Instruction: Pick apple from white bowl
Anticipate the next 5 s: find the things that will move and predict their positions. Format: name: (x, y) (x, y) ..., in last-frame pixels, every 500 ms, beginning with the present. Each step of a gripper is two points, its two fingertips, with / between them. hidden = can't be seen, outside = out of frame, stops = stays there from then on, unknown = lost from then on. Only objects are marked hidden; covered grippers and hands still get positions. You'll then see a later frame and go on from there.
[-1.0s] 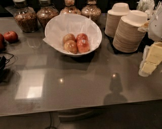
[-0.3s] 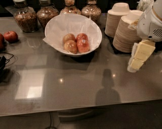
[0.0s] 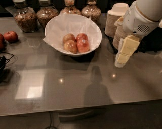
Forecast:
robot gripper: (119, 66)/(118, 63) (117, 64)/(116, 61) (111, 58)/(110, 55) (103, 51)/(103, 48) (97, 47)/(97, 44) (94, 45)/(94, 42) (90, 46)/(90, 43) (86, 45)/(86, 42) (84, 45)/(84, 42) (82, 46)/(83, 43) (81, 48)/(82, 44)

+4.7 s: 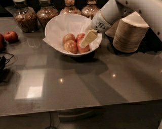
red apple with sticker: (83, 46) (83, 46) (83, 46) (83, 46) (83, 46) (82, 46) (82, 46) (82, 46) (82, 46) (82, 44) (80, 40)
robot gripper: (82, 47)/(82, 43) (81, 49)/(82, 44) (80, 51)/(81, 44) (81, 52)/(82, 44) (80, 53)/(82, 44) (80, 53)/(82, 44) (80, 53)/(83, 44) (80, 52)/(82, 44) (80, 52)/(82, 44) (80, 51)/(82, 43) (79, 47)/(82, 39)

